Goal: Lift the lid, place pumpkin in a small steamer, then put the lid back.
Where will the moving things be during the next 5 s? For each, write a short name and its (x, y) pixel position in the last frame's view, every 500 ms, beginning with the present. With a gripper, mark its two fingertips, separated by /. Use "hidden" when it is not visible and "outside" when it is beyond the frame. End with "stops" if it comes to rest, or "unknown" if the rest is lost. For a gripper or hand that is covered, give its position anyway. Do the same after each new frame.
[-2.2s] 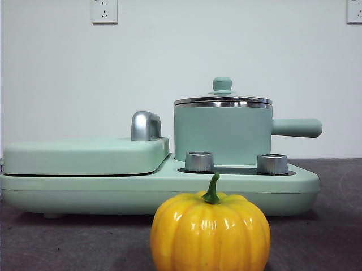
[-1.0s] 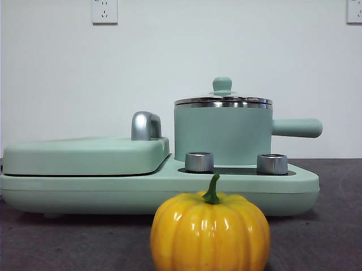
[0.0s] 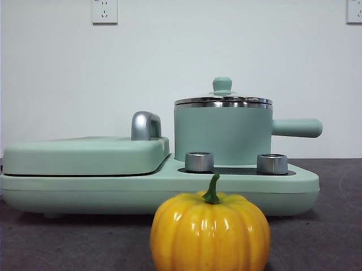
glass lid with green knob: (223, 95) (223, 95) (223, 95) (223, 95) (223, 95) (223, 95) (210, 57) (162, 16) (112, 3) (73, 7) (59, 9)
left gripper: outside outside (181, 40)/(217, 19) (208, 82)/(244, 70) (214, 92)/(245, 85) (215, 91)/(235, 89) (202, 46)/(222, 44) outside outside outside outside
right gripper: outside outside outside outside outside outside outside outside (217, 9)/(281, 76) (187, 120)/(268, 150) (163, 211)/(258, 209)

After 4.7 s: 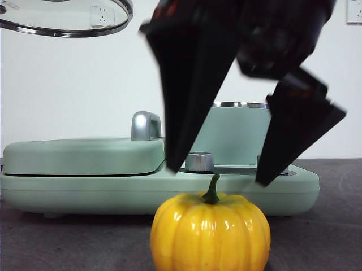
glass lid with green knob: (59, 10) (60, 9) (67, 5) (95, 13) (108, 21) (104, 20) (97, 14) (94, 12) (92, 13) (90, 12) (88, 11)
yellow pumpkin: (210, 233) (210, 233) (210, 214) (236, 113) (253, 43) (238, 58) (224, 101) (221, 120) (221, 123) hidden hidden
right gripper: (173, 171)/(261, 185) (157, 236)/(256, 224) (156, 229)/(252, 212) (190, 117)/(272, 119) (219, 46)/(282, 55) (212, 61)/(259, 67) (203, 105)/(243, 108) (202, 124)/(240, 126) (201, 127)/(240, 129) (199, 134)/(238, 136) (194, 137)/(237, 140)

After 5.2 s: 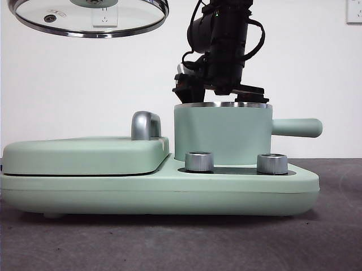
glass lid with green knob: (88, 11) (88, 11) (89, 10) (99, 13) (123, 23) (159, 45) (203, 66) (220, 89) (223, 94) stops
left gripper: outside outside outside outside outside (150, 32)/(172, 28) (193, 58)/(213, 54) (212, 84)/(231, 81) (215, 90)/(234, 87) (215, 86)/(236, 82) (200, 54)/(236, 41)
right gripper: (192, 137)/(238, 140) (187, 87)/(229, 94) outside outside outside outside outside outside outside outside outside

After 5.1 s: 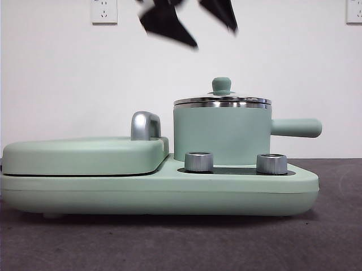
left gripper: (197, 48)/(236, 33) (156, 23)/(189, 0) outside outside outside outside outside outside outside outside outside

